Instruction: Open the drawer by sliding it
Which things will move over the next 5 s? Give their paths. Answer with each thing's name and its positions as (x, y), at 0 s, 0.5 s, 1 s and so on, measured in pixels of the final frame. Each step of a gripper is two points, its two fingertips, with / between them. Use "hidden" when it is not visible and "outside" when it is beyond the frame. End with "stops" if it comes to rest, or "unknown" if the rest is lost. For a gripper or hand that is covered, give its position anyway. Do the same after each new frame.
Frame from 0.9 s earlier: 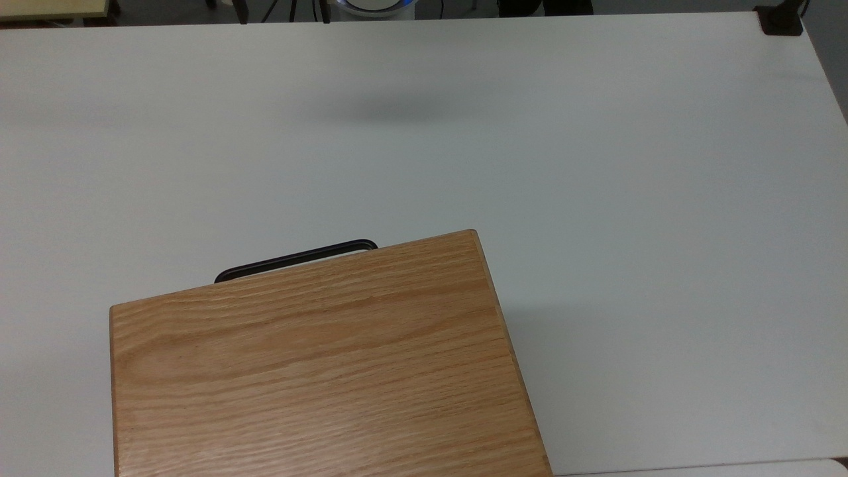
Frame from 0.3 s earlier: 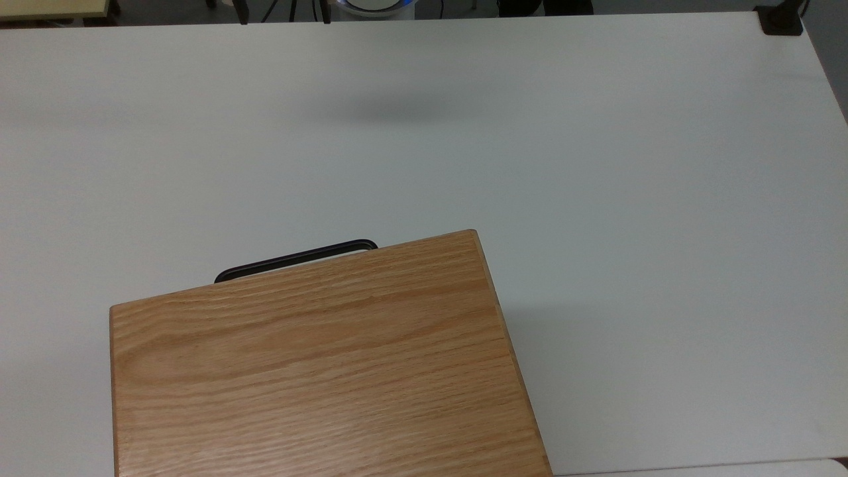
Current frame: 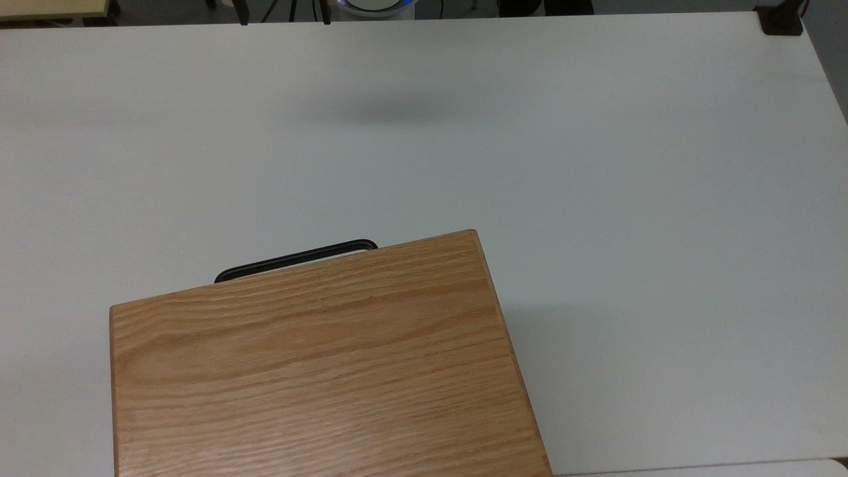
wooden drawer with black handle: (318, 356) (318, 356) (318, 356) (318, 356) (318, 356) (318, 356) (317, 351) (312, 327) (304, 283) (296, 238) (288, 203)
gripper: (250, 18)/(324, 18) (251, 23)/(324, 24) (247, 64)/(305, 91) (252, 141)/(276, 177) (262, 225)/(272, 251) (281, 253)/(289, 273) (283, 262)/(286, 269) (278, 231)/(282, 240) (274, 189)/(278, 197) (264, 146)/(270, 154) (254, 113)/(261, 121)

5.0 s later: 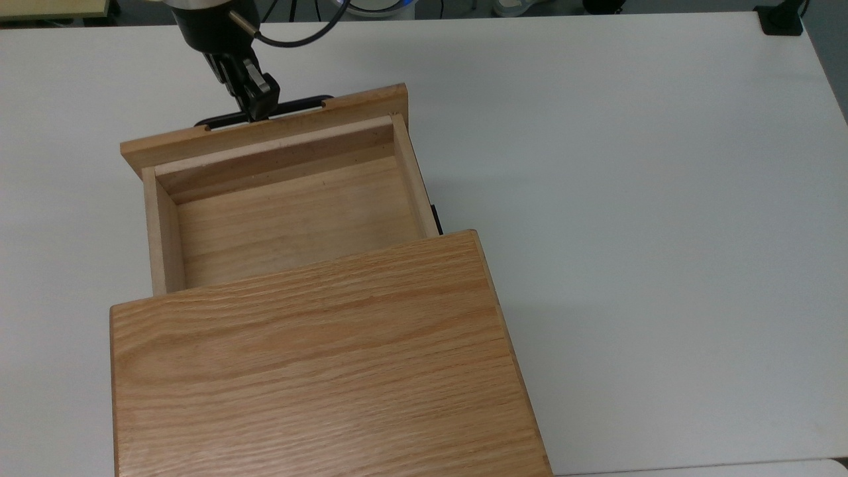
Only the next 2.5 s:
wooden drawer with black handle: (289, 204) (285, 190) stops
gripper: (255, 116)/(262, 123) (248, 101)/(256, 108) (245, 64)/(282, 82) (231, 17)/(289, 41) outside/(312, 18) (232, 1)/(307, 20)

